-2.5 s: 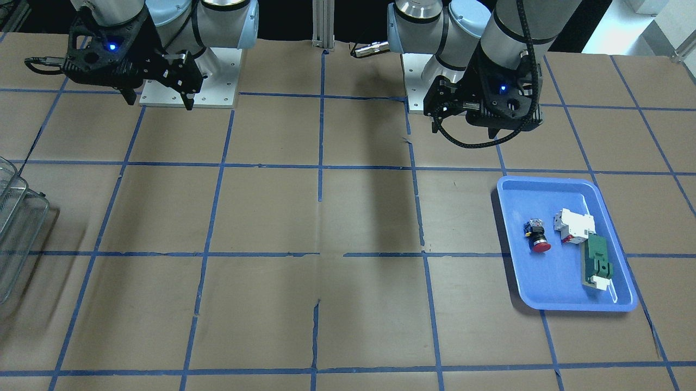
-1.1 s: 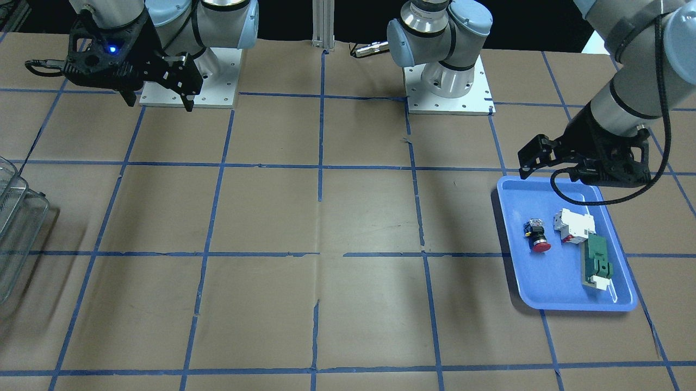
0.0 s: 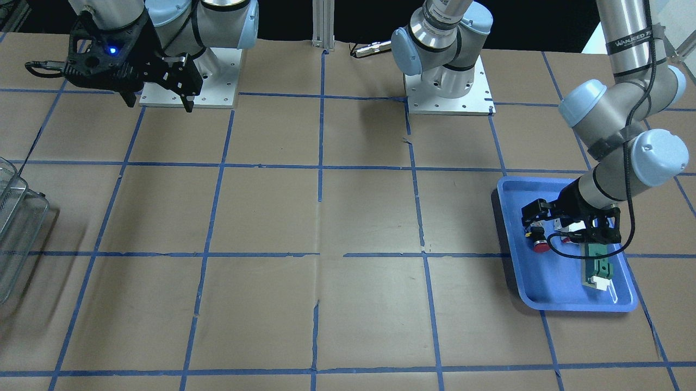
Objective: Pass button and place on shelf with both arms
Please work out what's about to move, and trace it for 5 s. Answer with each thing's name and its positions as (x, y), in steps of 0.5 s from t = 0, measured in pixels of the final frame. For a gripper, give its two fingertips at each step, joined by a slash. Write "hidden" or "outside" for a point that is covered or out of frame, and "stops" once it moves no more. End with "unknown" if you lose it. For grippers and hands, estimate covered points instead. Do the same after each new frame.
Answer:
red-capped push button: (537, 236) (537, 236) (537, 236) (537, 236) (537, 235) (538, 233) (522, 232) (451, 228) (371, 194) (291, 159) (256, 145)
robot's left gripper: (557, 224)/(522, 223) (551, 222)/(518, 222) (545, 219)/(512, 218) (541, 221)/(515, 220) (538, 222)/(525, 222) (554, 223)/(540, 219) (540, 231)/(528, 219) (473, 239)/(465, 224) (372, 217)/(370, 202) (305, 182)/(306, 168) (275, 161)/(277, 146)
robot's right gripper: (187, 108)/(135, 103) (188, 108)/(135, 103) (188, 108)/(135, 103) (188, 107)/(135, 102) (188, 107)/(136, 102) (188, 108)/(135, 102) (191, 116)/(145, 106) (183, 130)/(149, 116) (200, 141)/(184, 122) (194, 170)/(194, 139) (200, 167)/(203, 131)

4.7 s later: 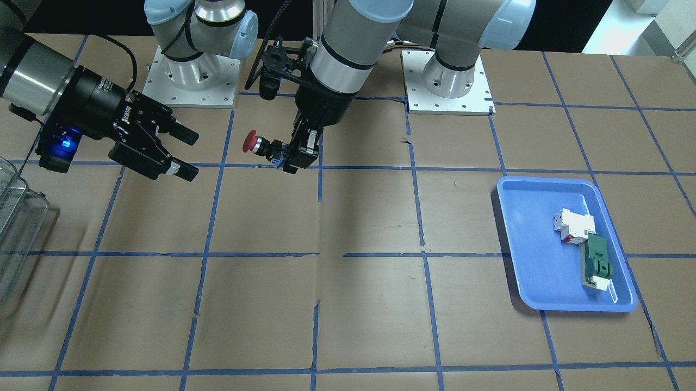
red-capped push button: (263, 148) (252, 143) (241, 139) (239, 138) (239, 138) (239, 137) (239, 135) (239, 134) (239, 134) (234, 135) (210, 142)
robot's left gripper: (289, 171)/(291, 156) (272, 159)/(273, 144) (266, 161)/(266, 146) (265, 161)/(265, 146) (265, 161)/(265, 146) (265, 158)/(265, 143) (265, 157)/(265, 142) (265, 157)/(265, 142) (265, 159)/(265, 144) (265, 160)/(265, 145) (269, 165)/(268, 130)
robot's right gripper: (195, 172)/(196, 139) (202, 160)/(206, 124) (211, 144)/(214, 108) (211, 152)/(213, 117) (228, 156)/(228, 121) (230, 158)/(229, 122) (234, 156)/(233, 125) (235, 154)/(234, 125) (239, 146)/(239, 129) stops

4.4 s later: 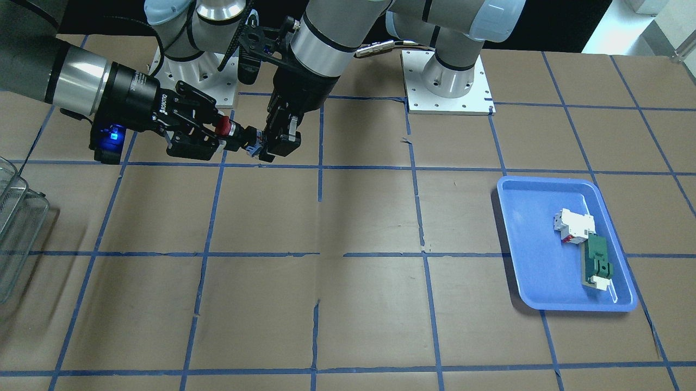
red-capped push button: (239, 134) (215, 140) (191, 147) (173, 152) hidden hidden hidden hidden hidden hidden hidden
robot's left gripper: (265, 160)/(265, 145) (267, 164)/(267, 136) (282, 164)/(278, 124) (359, 174)/(340, 134) (451, 184)/(413, 149) (496, 160)/(445, 139) (504, 132)/(452, 126) (499, 120)/(449, 119) (498, 120)/(448, 119) (498, 121)/(448, 120) (495, 126)/(445, 125)
robot's right gripper: (239, 145)/(239, 130) (239, 145)/(238, 130) (222, 152)/(222, 137) (148, 159)/(144, 148) (33, 156)/(18, 149) outside outside outside outside outside outside

